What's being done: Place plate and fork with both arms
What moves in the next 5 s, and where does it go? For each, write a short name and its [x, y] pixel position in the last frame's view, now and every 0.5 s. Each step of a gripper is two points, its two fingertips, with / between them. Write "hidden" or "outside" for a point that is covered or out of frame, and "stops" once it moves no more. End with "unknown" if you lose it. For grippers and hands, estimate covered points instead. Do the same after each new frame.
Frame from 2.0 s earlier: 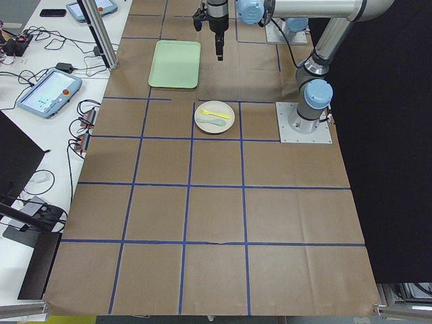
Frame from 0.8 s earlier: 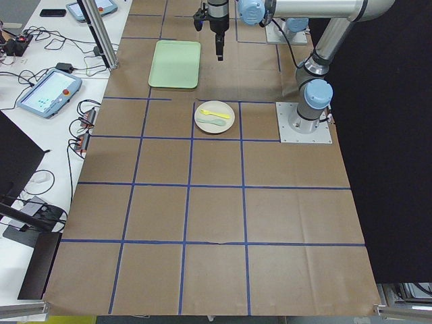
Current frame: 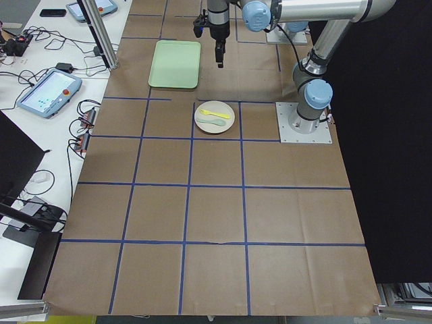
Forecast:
round white plate: [215, 117] [215, 117] [215, 117] [215, 117] [215, 117] [215, 117] [215, 117] [215, 116] [215, 115] [213, 111] [206, 97]
yellow fork: [215, 114] [215, 114] [215, 114] [215, 114] [215, 114] [215, 114] [215, 114] [215, 114] [216, 113] [214, 108] [207, 95]
robot's left gripper: [221, 67]/[223, 54] [225, 98]/[225, 83] [223, 118]/[221, 102] [214, 133]/[211, 116] [212, 139]/[211, 122] [215, 140]/[214, 124] [216, 139]/[215, 126] [216, 137]/[216, 129] [216, 132]/[216, 130] [214, 128]/[214, 128] [209, 118]/[209, 117]

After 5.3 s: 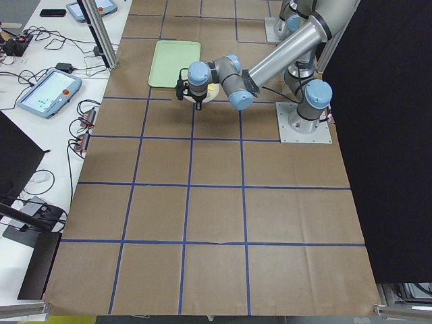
round white plate: [201, 88] [190, 77] [180, 66] [174, 62] stops
yellow fork: [202, 86] hidden hidden hidden hidden hidden hidden [174, 61] stops
robot's left gripper: [199, 104]/[199, 103] [183, 86]/[183, 85] [174, 78]/[174, 78] [171, 78]/[171, 77] [169, 76]/[169, 76] [169, 77]/[170, 74] [171, 73]/[172, 62] [189, 56]/[190, 42] [217, 46]/[218, 32] [228, 56]/[228, 42] [225, 63]/[226, 49]
robot's right gripper: outside outside outside outside outside outside outside outside outside [190, 5]/outside [178, 27]/[181, 17]

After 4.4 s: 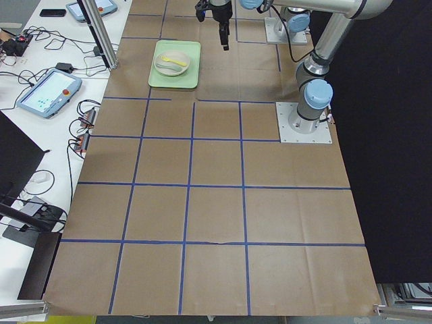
robot's left gripper: [227, 52]/[227, 38] [226, 62]/[227, 48] [223, 62]/[224, 48] [223, 59]/[225, 46] [224, 59]/[226, 46] [224, 60]/[226, 46] [224, 60]/[226, 46] [224, 60]/[226, 46] [224, 60]/[226, 46] [222, 58]/[224, 45] [218, 56]/[220, 43]
robot's right gripper: [194, 2]/outside [180, 21]/[183, 11] [174, 41]/[178, 31] [172, 54]/[176, 43] [174, 59]/[177, 50] [173, 62]/[176, 56] [172, 64]/[174, 59] stops

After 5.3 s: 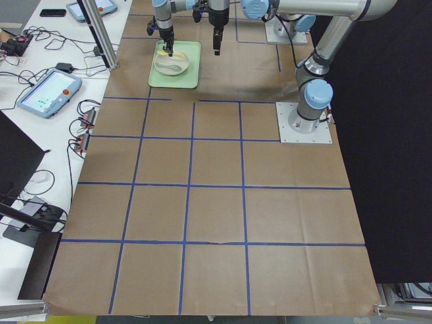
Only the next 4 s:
yellow fork: [171, 55] [173, 49] [176, 44] stops
robot's right gripper: [171, 57]/[171, 55] [173, 47]/[173, 45] [176, 45]/[177, 43] [176, 49]/[176, 47] [174, 48]/[175, 40] [179, 29]/[180, 19] [194, 4]/outside outside outside

